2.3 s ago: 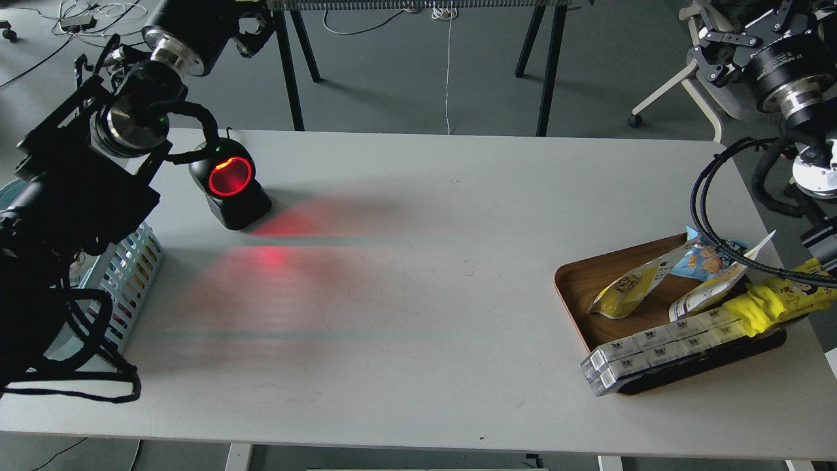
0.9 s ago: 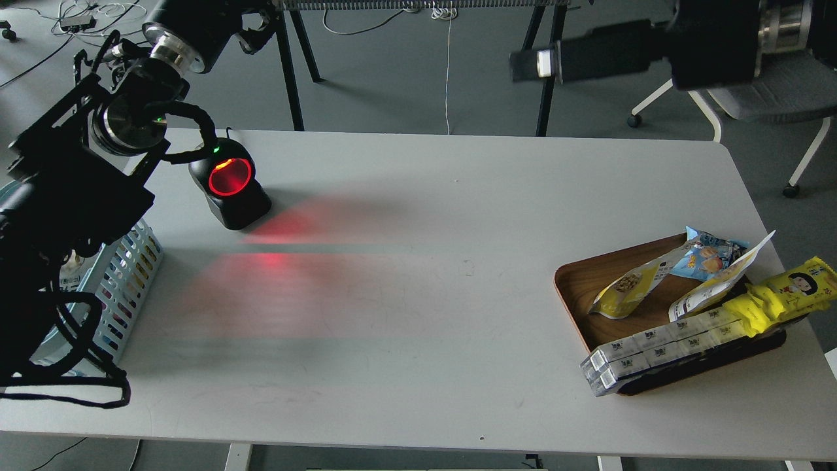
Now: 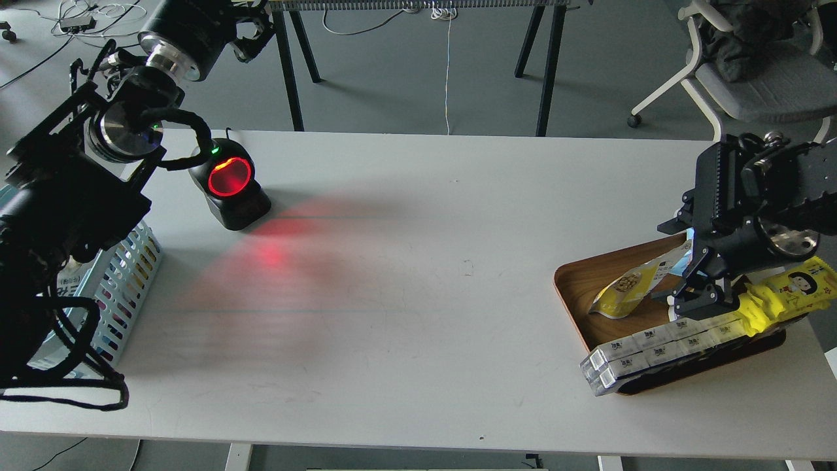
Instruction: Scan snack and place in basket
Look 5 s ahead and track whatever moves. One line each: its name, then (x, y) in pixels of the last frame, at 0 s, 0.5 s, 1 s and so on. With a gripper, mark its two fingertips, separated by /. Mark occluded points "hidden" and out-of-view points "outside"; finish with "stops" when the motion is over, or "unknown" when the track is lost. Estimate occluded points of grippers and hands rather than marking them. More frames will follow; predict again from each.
yellow and white snack pouch: (637, 284) (636, 285) (625, 281) (565, 257) (505, 234) (436, 251) (394, 270) (386, 278) (396, 283) stops
robot's left gripper: outside outside/(272, 4) outside/(269, 5) outside/(268, 5) outside/(266, 5) outside outside/(261, 3) outside/(262, 4) outside/(258, 1) outside/(256, 0) outside
robot's right gripper: (661, 294)/(666, 233) (676, 277)/(681, 245) (671, 265)/(673, 255) (653, 254)/(653, 254) (565, 211)/(565, 211) (470, 245)/(470, 245) (418, 256)/(418, 256) (415, 261)/(415, 261) (419, 268)/(419, 262) (419, 271)/(421, 237) (426, 185)/(447, 128)

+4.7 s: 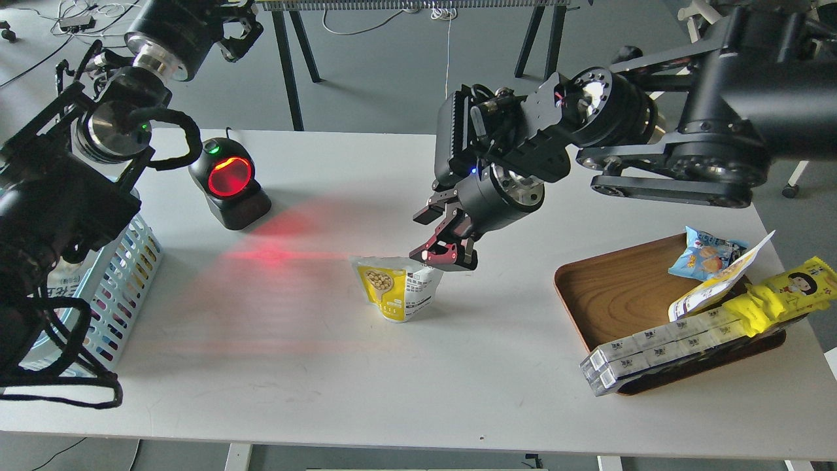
yellow and white snack pouch: (400, 285) (400, 285) (400, 285) (400, 285) (400, 285) (400, 285) (400, 285) (400, 285) (401, 282) (377, 238) (319, 213)
robot's left gripper: outside outside outside outside outside (490, 115)/(447, 79) (438, 258)/(426, 200) (414, 264)/(411, 254) (407, 252)/(407, 252) (376, 188)/(376, 188) (304, 166)/(304, 166)
robot's right gripper: (424, 256)/(427, 207) (455, 110)/(491, 71) outside outside outside/(742, 2) outside/(718, 19) (760, 45)/(698, 86) (759, 37)/(694, 78) (761, 32)/(696, 73) (773, 15)/(705, 58) (773, 7)/(704, 51)

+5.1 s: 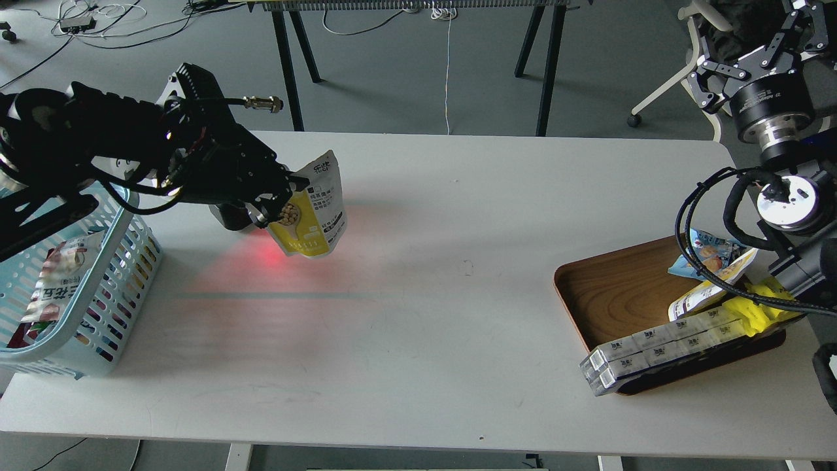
yellow and white snack pouch: (306, 208) (293, 208) (286, 207) (288, 207) (284, 208) (280, 213) (281, 204) (277, 200) (279, 197) (273, 202) (267, 202)
robot's left gripper: (303, 170)/(303, 170) (291, 172)/(291, 172) (286, 173)/(286, 173) (286, 159)/(286, 159) (279, 173)/(279, 173) (276, 180)/(276, 180) (262, 163)/(262, 163) (270, 162)/(270, 162) (271, 158)/(271, 158) (270, 173)/(270, 173) (260, 167)/(260, 167)
robot's right gripper: (773, 7)/(705, 51) (776, 2)/(706, 46) (778, 1)/(708, 45) outside/(711, 41) outside/(712, 38) outside/(713, 30) outside/(714, 24) outside/(715, 17) stops

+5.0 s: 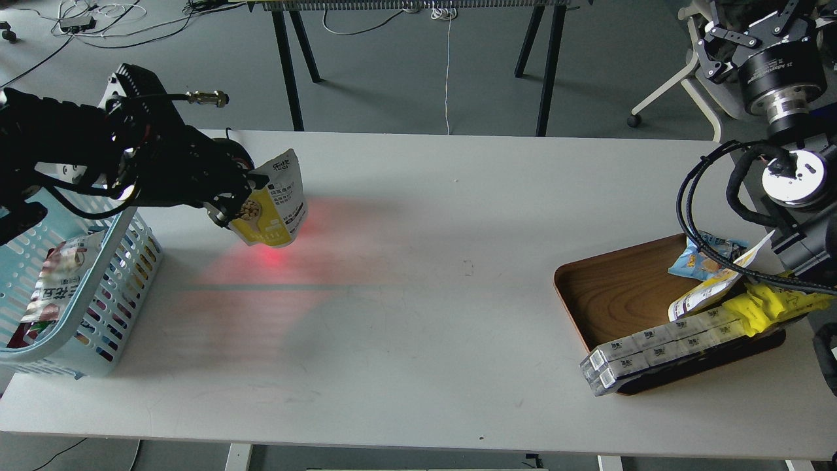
yellow and white snack pouch: (267, 201) (262, 177) (262, 188) (139, 217) (48, 259) (44, 278) (58, 283) stops
robot's left gripper: (260, 167)/(260, 167) (252, 134)/(252, 134) (237, 150)/(237, 150) (28, 106)/(28, 106) outside (9, 237)/outside outside outside outside outside outside
robot's right gripper: outside/(714, 16) outside/(714, 17) outside/(725, 16) outside/(725, 16) outside/(717, 19) outside/(721, 16) outside/(746, 7) outside outside outside/(721, 10) outside/(706, 18)

